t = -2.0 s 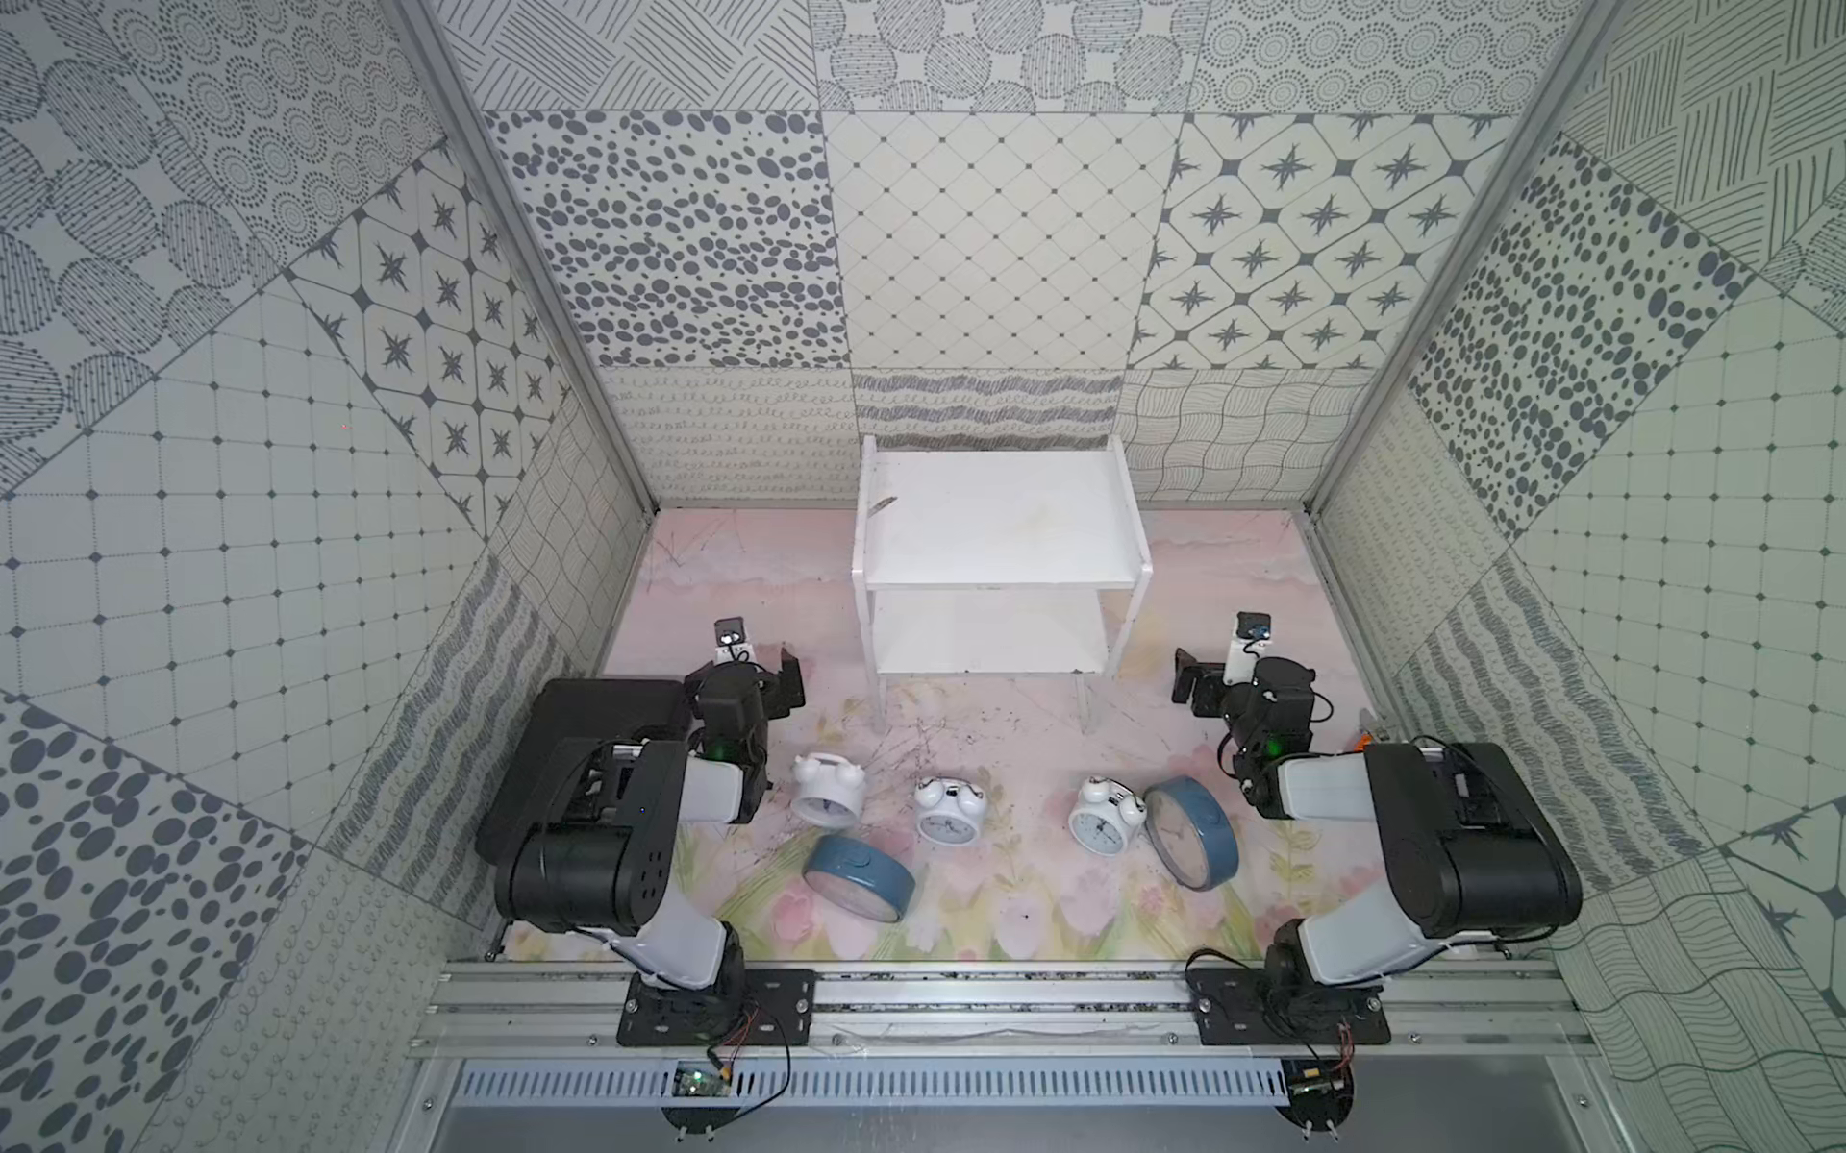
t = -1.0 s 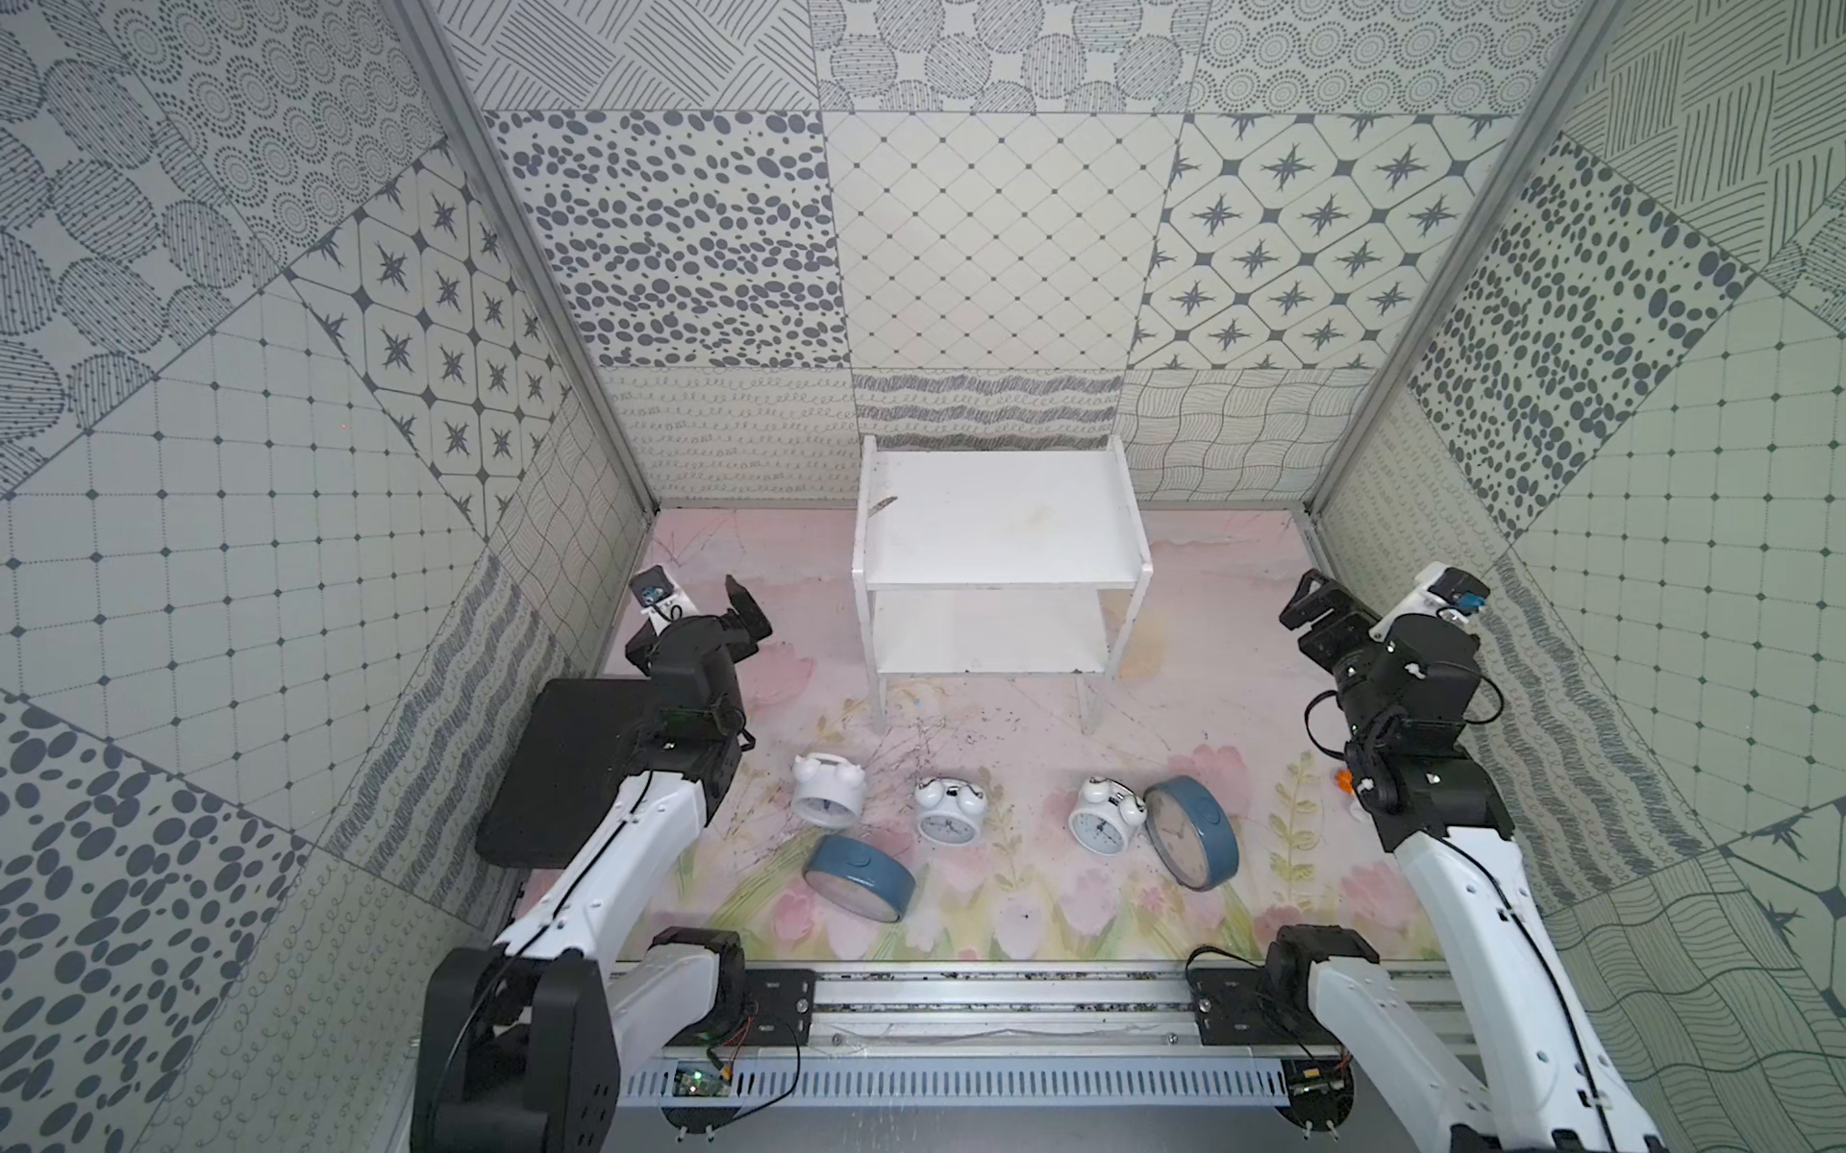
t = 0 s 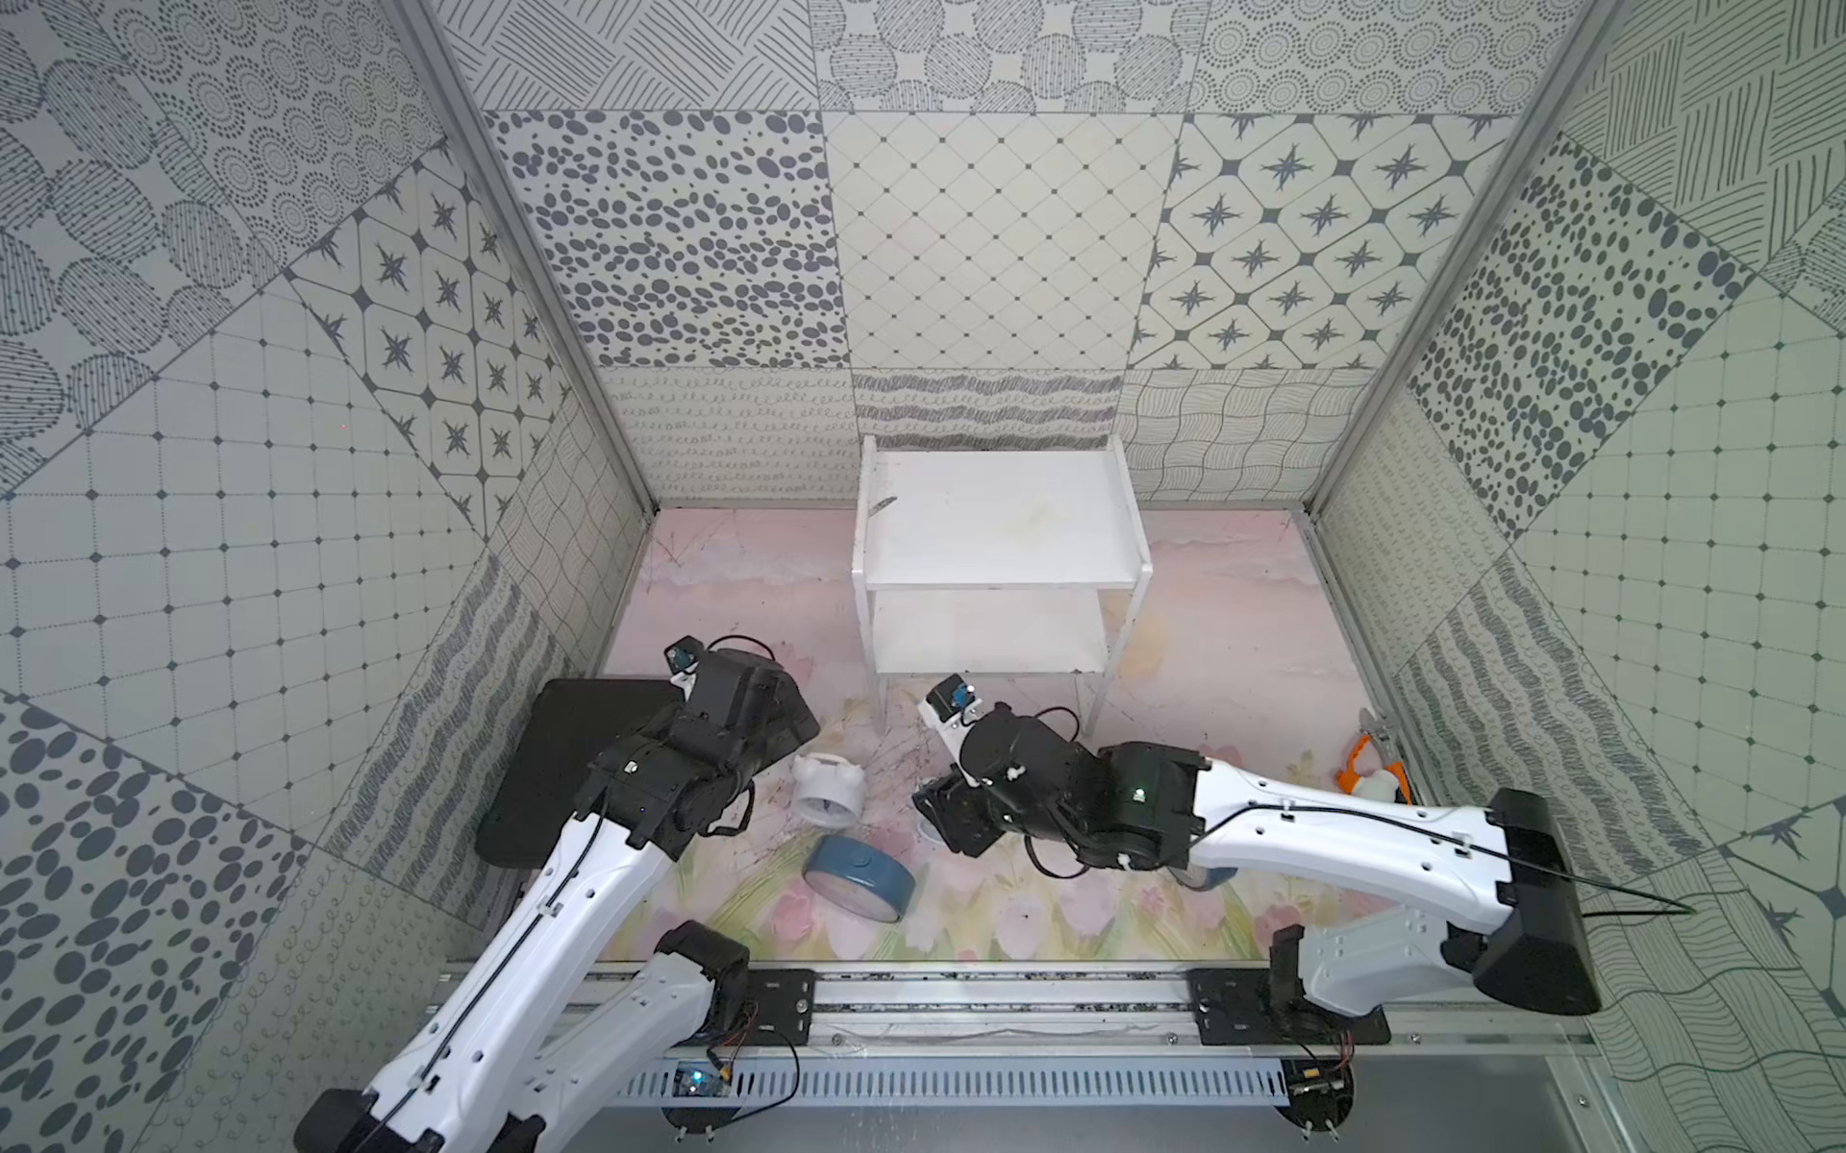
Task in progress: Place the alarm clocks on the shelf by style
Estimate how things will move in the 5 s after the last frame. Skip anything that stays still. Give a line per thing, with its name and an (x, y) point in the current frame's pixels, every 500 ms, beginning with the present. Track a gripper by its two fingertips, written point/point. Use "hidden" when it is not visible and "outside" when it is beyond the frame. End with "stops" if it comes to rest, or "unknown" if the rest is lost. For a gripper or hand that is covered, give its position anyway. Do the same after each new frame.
large white twin-bell alarm clock: (828, 787) (828, 787) (828, 787) (828, 787) (822, 787) (817, 787) (835, 760) (947, 763) (970, 787) (981, 804) (989, 761)
robot's left gripper: (724, 746)/(795, 703) (695, 806)/(745, 746) (710, 818)/(756, 761) (713, 825)/(757, 770) (717, 830)/(760, 777) (718, 826)/(761, 776) (697, 785)/(743, 733) (778, 721)/(812, 686) (936, 730)/(972, 728) (975, 737)/(990, 746) (988, 734)/(995, 740)
robot's right gripper: (915, 801)/(953, 772) (815, 801)/(856, 756) (813, 778)/(851, 741) (816, 778)/(842, 754) (823, 775)/(838, 761) (826, 767)/(831, 762) (848, 747)/(853, 742) (991, 743)/(996, 739) (1048, 758)/(1051, 755) (1033, 756)/(1034, 754) (1046, 723)/(1047, 721)

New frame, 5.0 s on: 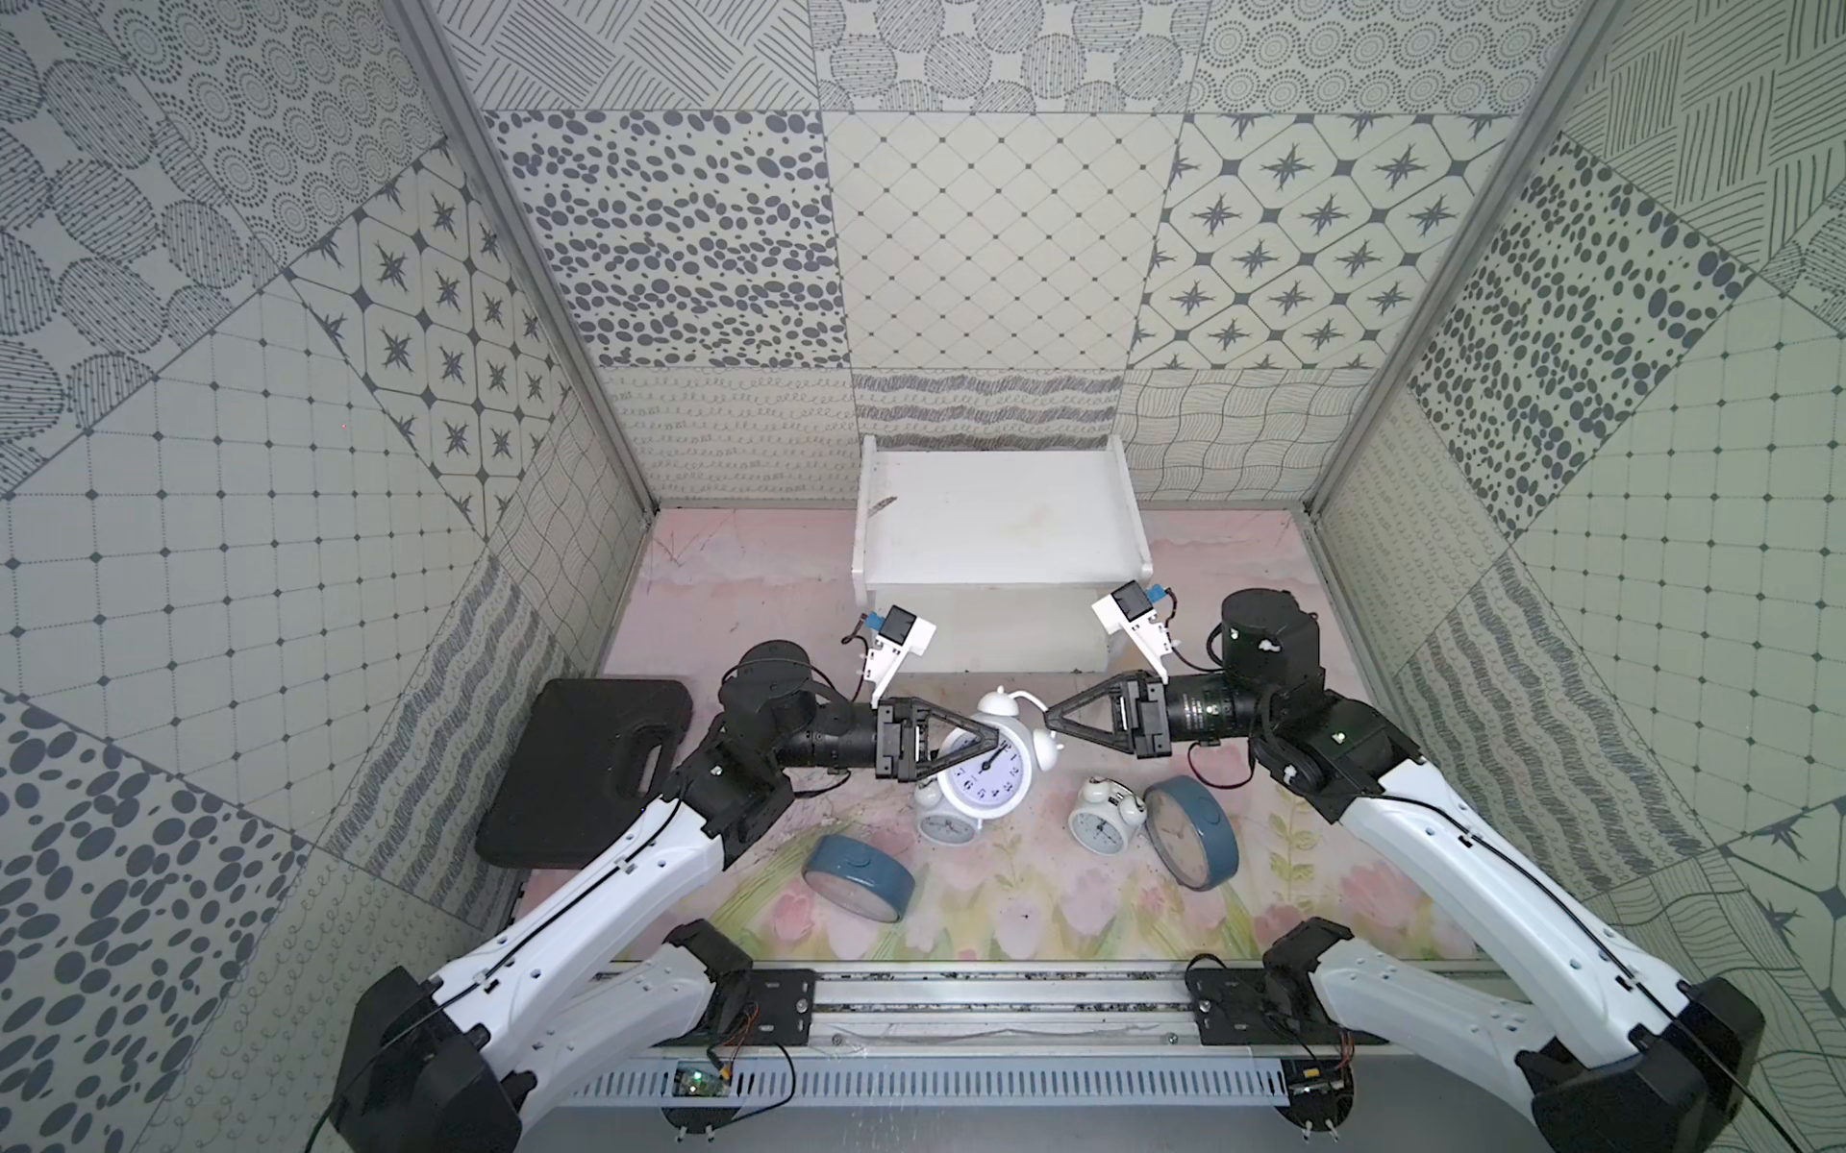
large white twin-bell alarm clock: (989, 761) (992, 749) (987, 720) (976, 680) (972, 667) (968, 668) (966, 669) (960, 683) stops
robot's left gripper: (988, 734)/(995, 740) (984, 720)/(986, 722) (972, 697)/(976, 696) (957, 662)/(960, 658) (955, 651)/(955, 646) (954, 646)/(952, 643) (950, 648)/(949, 643) (937, 660)/(938, 662) stops
robot's right gripper: (1046, 723)/(1047, 721) (1046, 715)/(1046, 714) (1061, 688)/(1079, 682) (1008, 715)/(1021, 707) (995, 700)/(1005, 694) (995, 692)/(1002, 689) (992, 696)/(1002, 688) (994, 703)/(1001, 695) (1018, 690)/(1021, 671) (1008, 713)/(1021, 692) (1000, 706)/(1009, 692)

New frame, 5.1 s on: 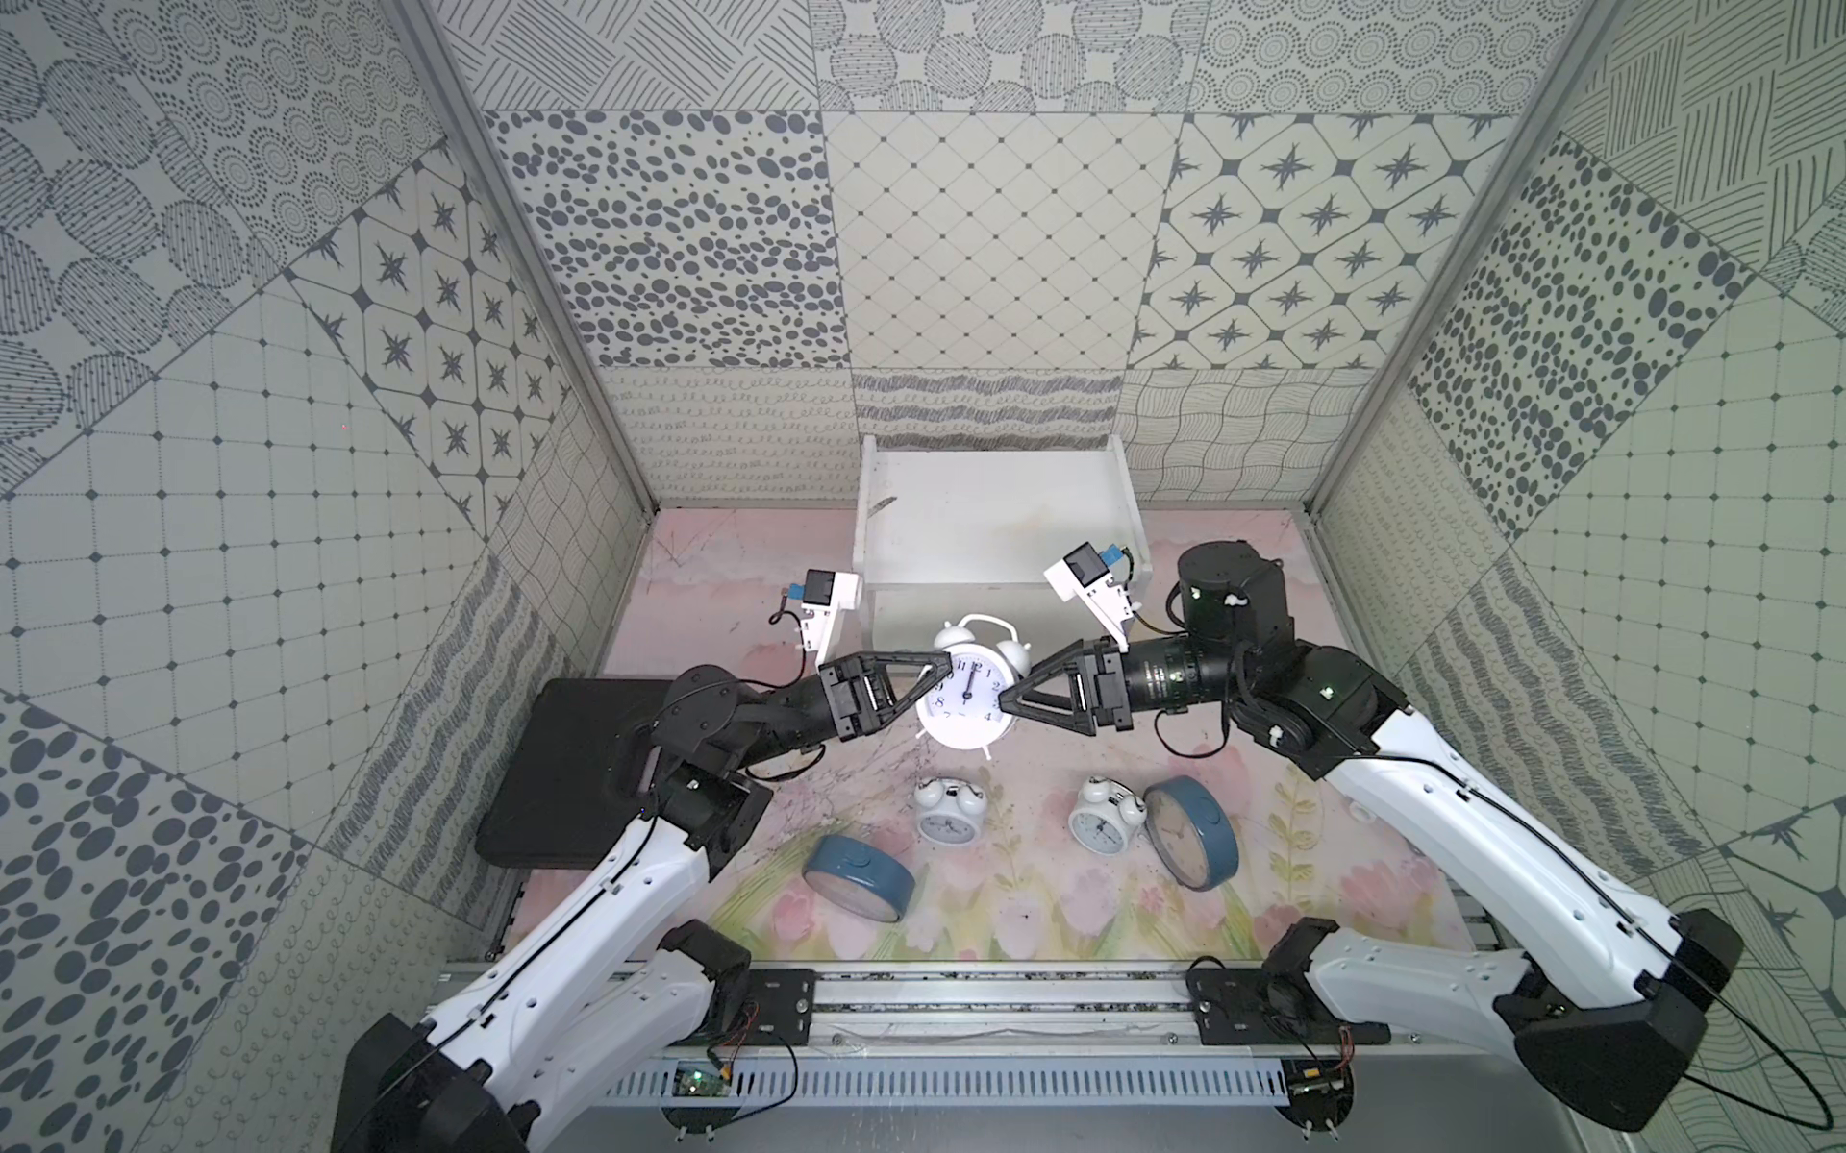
large white twin-bell alarm clock: (969, 686) (974, 681) (952, 563) (929, 481) (914, 472) stops
robot's left gripper: (951, 663)/(949, 664) (954, 661)/(952, 665) (861, 613)/(880, 598) (837, 681)/(873, 657) (852, 703)/(885, 688) (856, 706)/(888, 693) (858, 704)/(891, 690) (860, 700)/(893, 687) (859, 700)/(892, 687) (860, 701)/(895, 686) (876, 708)/(906, 694)
robot's right gripper: (1000, 705)/(1008, 693) (1000, 703)/(1006, 694) (999, 592)/(1016, 568) (910, 486)/(929, 455) (932, 495)/(947, 466) (929, 494)/(947, 462) (929, 495)/(956, 452) (937, 488)/(968, 444) (941, 475)/(975, 431) (957, 504)/(1010, 452) (1061, 706)/(1109, 666)

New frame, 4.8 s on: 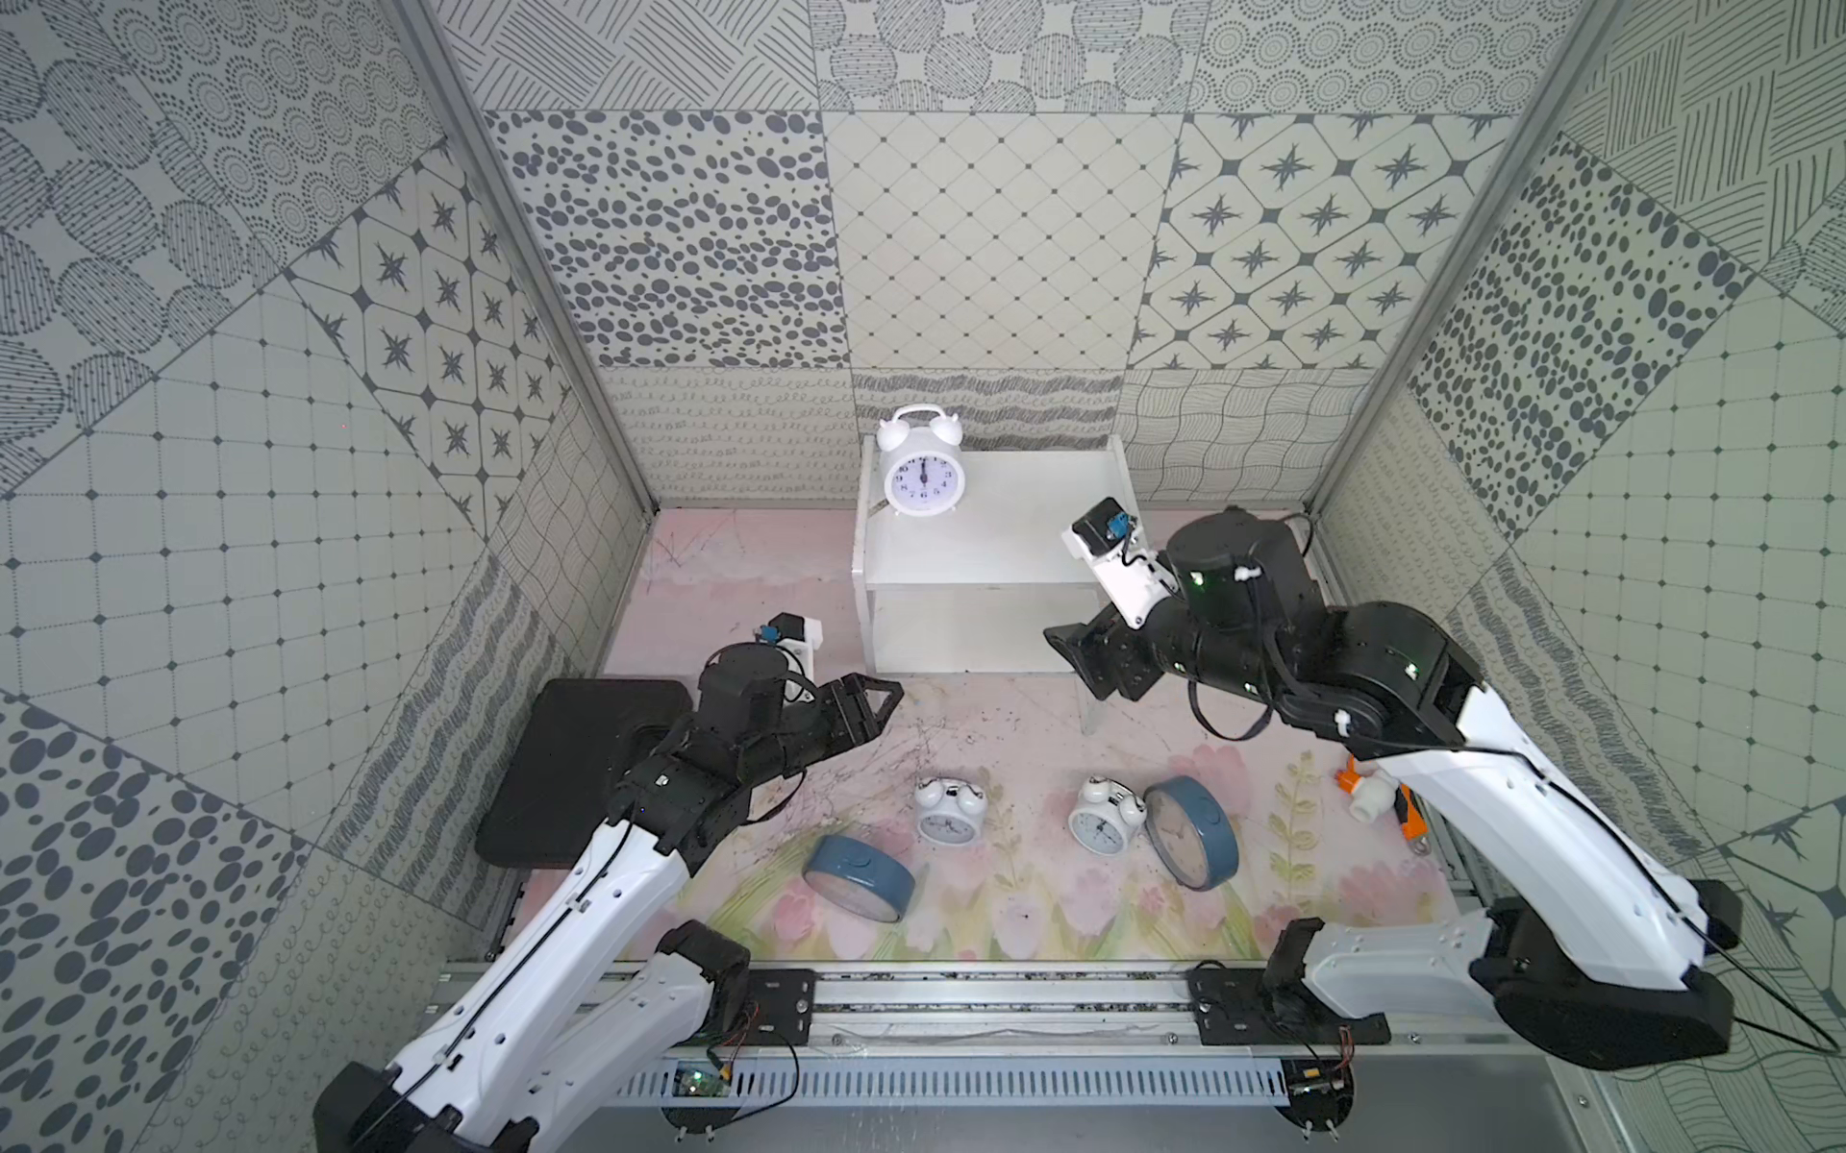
small white twin-bell alarm clock: (1105, 816) (1105, 816) (1105, 816) (1103, 816) (1099, 813) (1091, 808) (1066, 794) (1010, 785) (998, 751) (1012, 731) (1011, 722)
robot's left gripper: (868, 705)/(900, 690) (901, 730)/(931, 718) (908, 725)/(937, 713) (911, 726)/(939, 715) (911, 728)/(938, 717) (911, 727)/(937, 716) (908, 713)/(941, 702) (962, 704)/(987, 704) (993, 701)/(994, 704) stops
robot's right gripper: (1045, 639)/(1100, 588) (1078, 775)/(1125, 754) (1098, 778)/(1131, 770) (1104, 787)/(1126, 782) (1108, 790)/(1117, 788) (1105, 795)/(1109, 794) (1090, 764)/(1094, 763) (1030, 762)/(1031, 760) (1038, 722)/(1038, 720) (1055, 694)/(1055, 693) (1053, 693)/(1054, 692)

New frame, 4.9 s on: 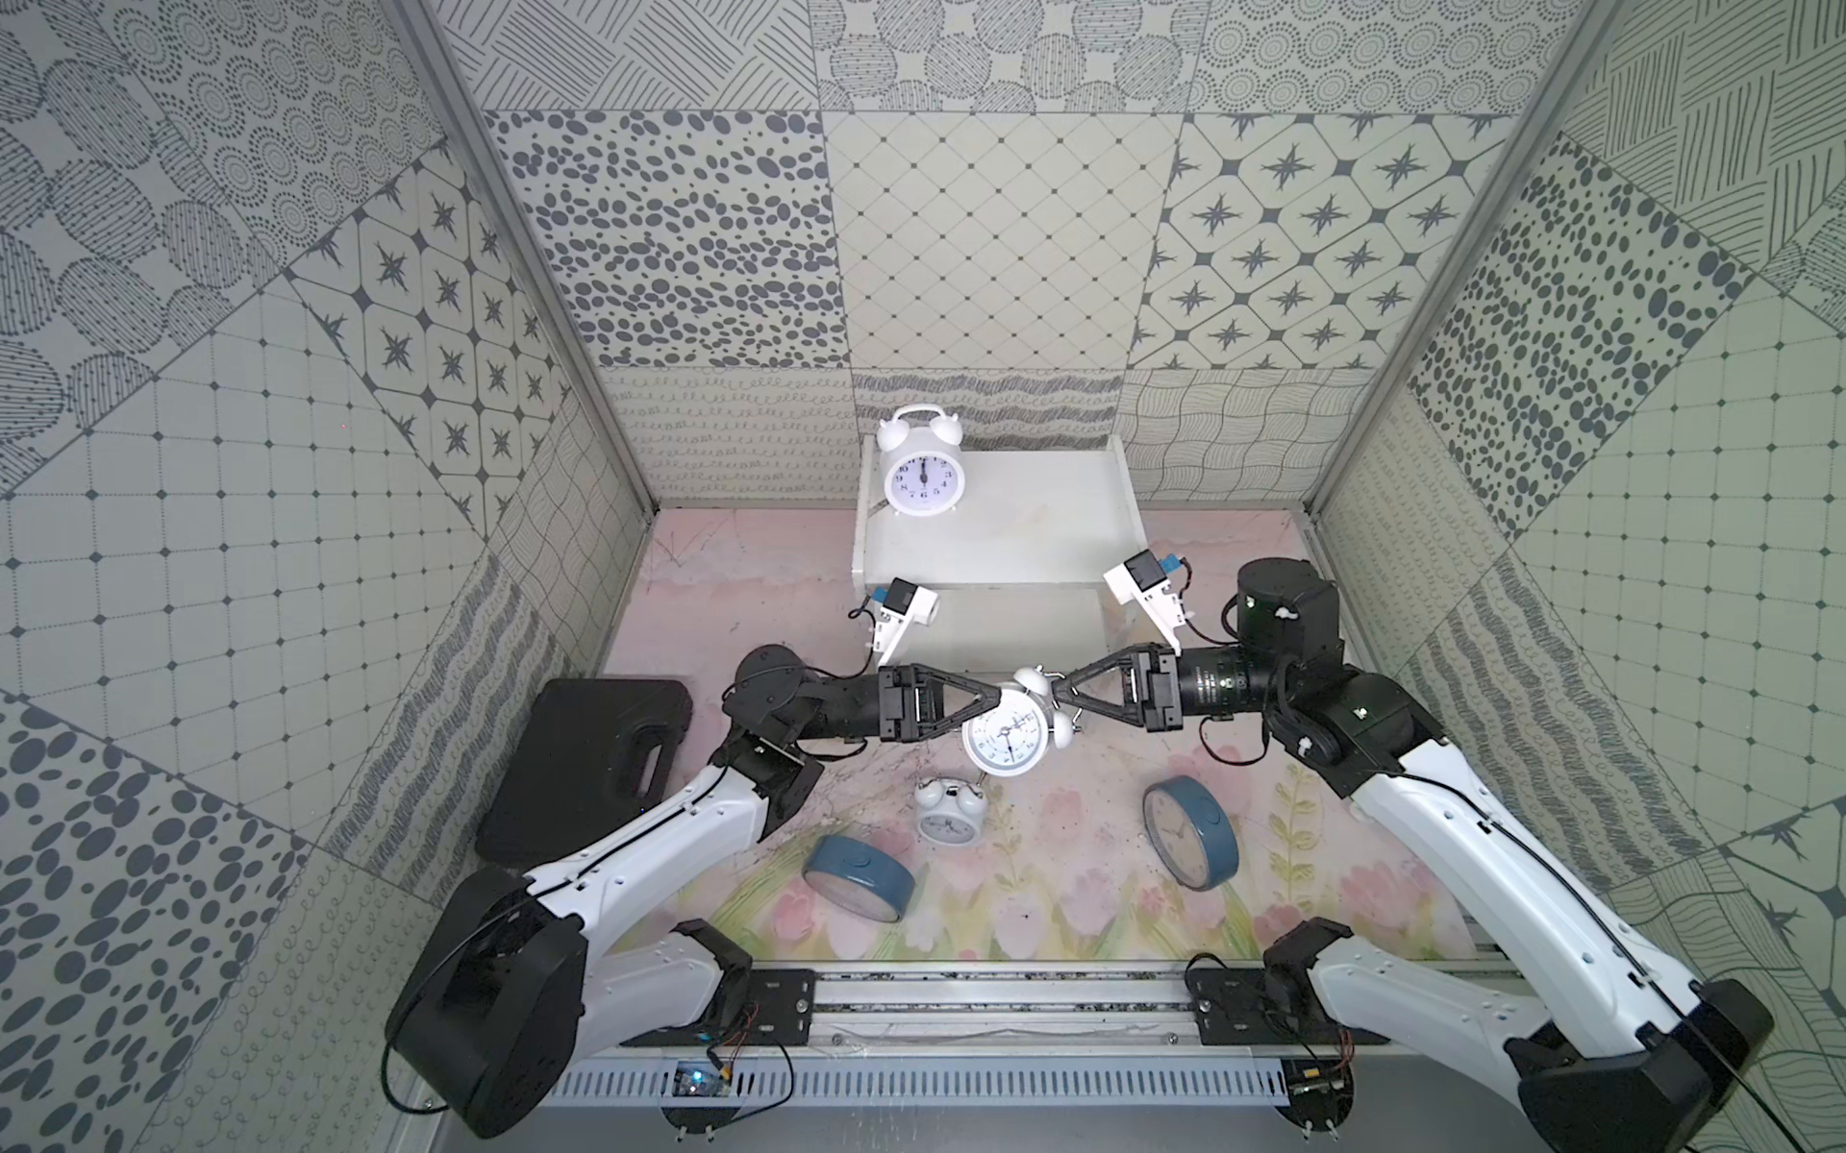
small white twin-bell alarm clock: (1012, 726) (1007, 705) (1001, 685) (998, 674) (995, 670) (1000, 691) (1004, 712) (1007, 717) (1009, 712) stops
robot's left gripper: (1004, 701)/(999, 701) (998, 692)/(996, 689) (982, 671)/(982, 666) (979, 661)/(976, 655) (978, 655)/(973, 649) (970, 664)/(966, 663) (973, 696)/(973, 698) stops
robot's right gripper: (1054, 694)/(1054, 693) (1065, 670)/(1082, 658) (1028, 709)/(1056, 695) (1005, 697)/(1029, 692) (1001, 691)/(1014, 690) (1010, 710)/(1021, 703) (1025, 743)/(1033, 732) (1028, 734)/(1038, 724) (1025, 727)/(1038, 716) (1037, 724)/(1048, 715) (1038, 716)/(1047, 711)

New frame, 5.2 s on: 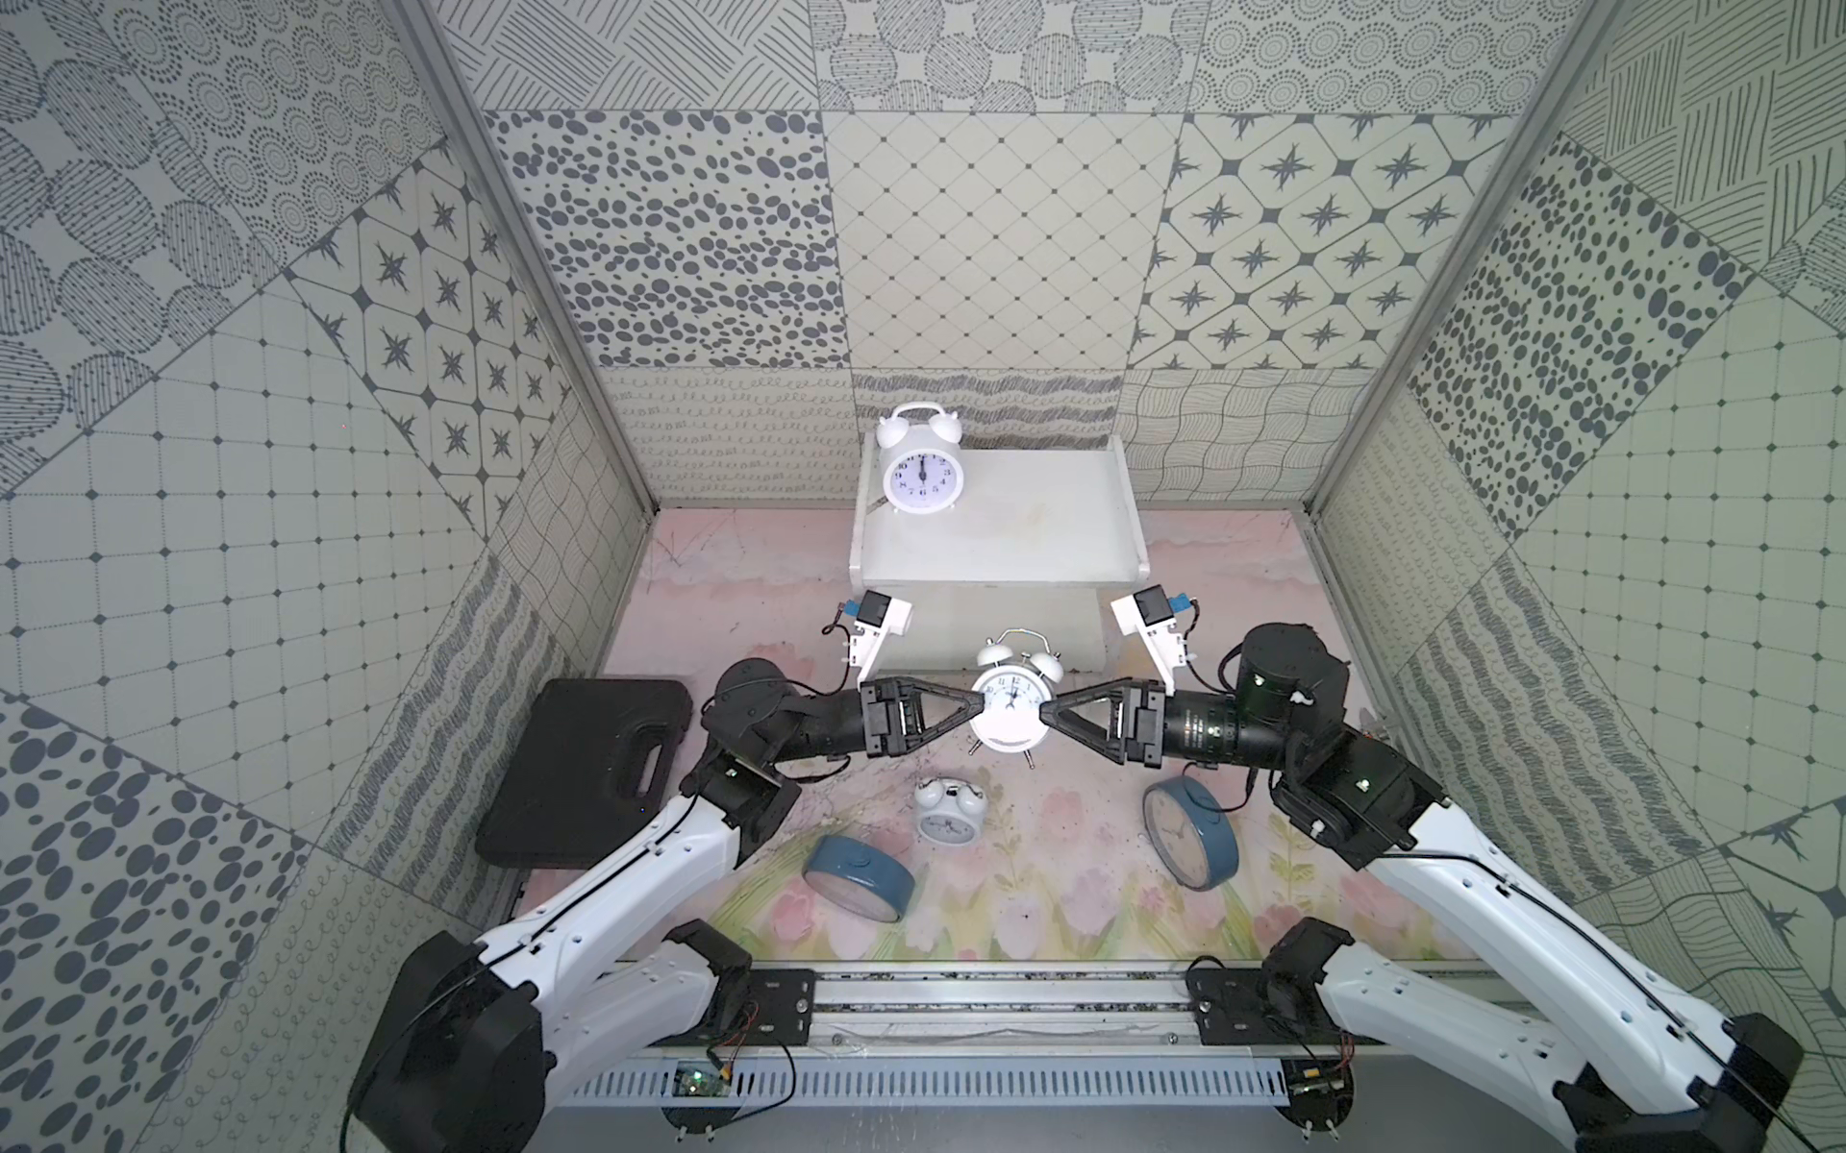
small white twin-bell alarm clock: (1010, 700) (1016, 618) (1022, 536) (1028, 470) (1032, 471) (1036, 472) (1040, 475) stops
robot's left gripper: (983, 704)/(982, 705) (953, 672)/(962, 677) (925, 696)/(950, 684) (928, 703)/(954, 691) (930, 705)/(956, 694) (931, 706)/(957, 695) (933, 705)/(958, 693) (935, 704)/(959, 693) (934, 703)/(959, 693) (924, 705)/(953, 691) (881, 715)/(918, 695)
robot's right gripper: (1039, 716)/(1048, 710) (1051, 669)/(1065, 650) (1051, 514)/(1072, 485) (1048, 477)/(1068, 456) (1049, 480)/(1069, 459) (1055, 484)/(1076, 461) (1055, 491)/(1081, 464) (1063, 491)/(1097, 458) (1071, 486)/(1107, 455) (1065, 494)/(1112, 448) (1008, 742)/(1051, 691)

